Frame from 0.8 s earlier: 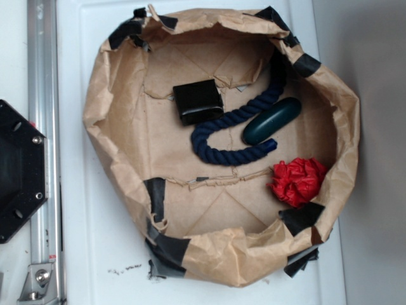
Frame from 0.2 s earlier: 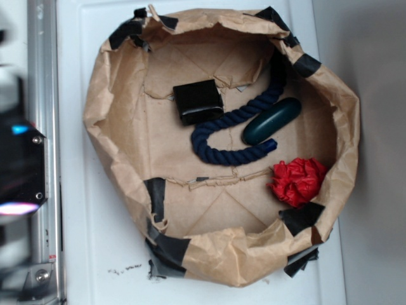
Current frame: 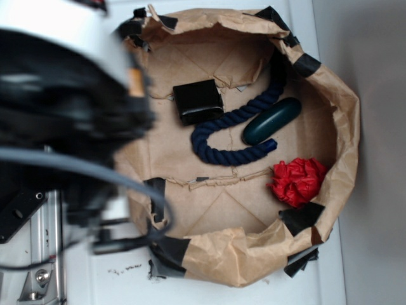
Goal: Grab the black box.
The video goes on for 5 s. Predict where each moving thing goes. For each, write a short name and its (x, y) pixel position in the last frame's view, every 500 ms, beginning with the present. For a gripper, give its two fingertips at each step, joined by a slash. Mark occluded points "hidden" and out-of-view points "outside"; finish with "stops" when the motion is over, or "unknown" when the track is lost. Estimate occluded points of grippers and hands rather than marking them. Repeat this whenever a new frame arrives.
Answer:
black box: (198, 102) (198, 102) (197, 102) (196, 102) (195, 101) (196, 102) (196, 104) (195, 105) (195, 107) (194, 110) (192, 116)
dark blue rope: (240, 119) (240, 119) (239, 120) (236, 120) (236, 120) (236, 120) (235, 119) (233, 118) (232, 116) (228, 116) (223, 116)
black robot gripper: (95, 184)/(105, 130) (170, 153)/(184, 106) (208, 132)/(225, 91) (191, 127)/(208, 87) (186, 122)/(203, 84) (187, 123)/(203, 85) (189, 125)/(204, 86) (191, 126)/(205, 88) (193, 128)/(206, 90) (190, 131)/(204, 93) (185, 137)/(200, 97)

